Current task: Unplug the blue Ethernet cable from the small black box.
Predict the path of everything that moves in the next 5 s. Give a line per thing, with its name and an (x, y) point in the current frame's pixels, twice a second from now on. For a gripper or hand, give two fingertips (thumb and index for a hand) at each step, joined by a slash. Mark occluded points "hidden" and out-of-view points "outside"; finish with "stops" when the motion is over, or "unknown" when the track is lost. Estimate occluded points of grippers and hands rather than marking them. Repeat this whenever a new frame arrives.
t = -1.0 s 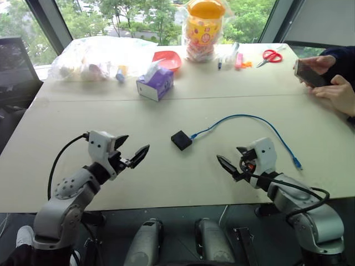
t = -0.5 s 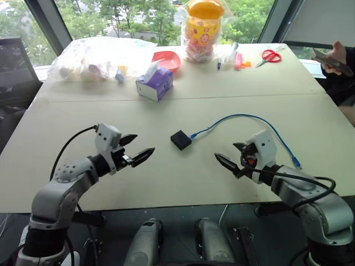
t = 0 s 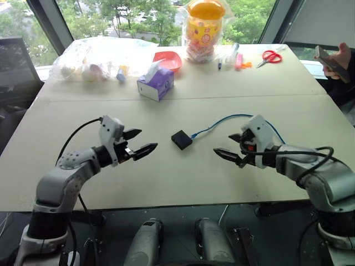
small black box: (181, 140) (181, 140) (177, 139) (171, 132) (171, 100) (172, 108) (173, 113) (173, 118) (175, 125) (175, 126) (177, 130)
blue Ethernet cable: (254, 125) (254, 125) (250, 124) (250, 123) (246, 124) (250, 126) (251, 129) (252, 131) (253, 134) stops
dark smartphone: (333, 64) (333, 63) (328, 57) (328, 58) (329, 60) (330, 61) (330, 62) stops
left gripper: (158, 144)/(142, 130) (163, 139)/(148, 126) (155, 138)/(140, 125) (155, 129)/(139, 117) (180, 115)/(172, 105) (181, 114)/(177, 106) (181, 120)/(178, 111) (180, 126)/(178, 115) (181, 132)/(179, 121) (181, 134)/(179, 122) (183, 137)/(181, 126)
right gripper: (213, 149)/(228, 136) (201, 138)/(207, 121) (191, 139)/(192, 130) (185, 135)/(185, 131) (186, 110)/(187, 106) (188, 115)/(189, 111) (186, 122)/(188, 117) (183, 128)/(186, 122) (182, 135)/(185, 128) (181, 142)/(186, 131) (179, 145)/(183, 137)
hand on the left: (343, 43)/(314, 57) (344, 40)/(318, 54) (336, 38)/(312, 51) (333, 44)/(312, 54) (335, 44)/(313, 56) (330, 53)/(314, 57) (329, 53)/(314, 58) stops

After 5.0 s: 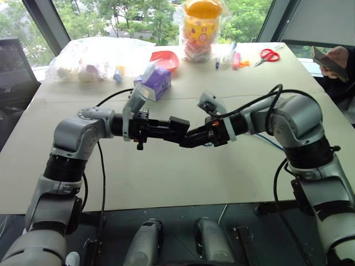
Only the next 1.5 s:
small black box: (177, 130) (177, 132) (165, 138) (174, 125)
blue Ethernet cable: (254, 135) (254, 137) (263, 136) (274, 128)
left gripper: (183, 137)/(181, 126) (182, 139)/(180, 128) (170, 146)/(170, 135) (178, 131)/(175, 122)
right gripper: (179, 145)/(183, 137) (180, 147)/(183, 140) (194, 148)/(197, 143) (205, 115)/(213, 103)

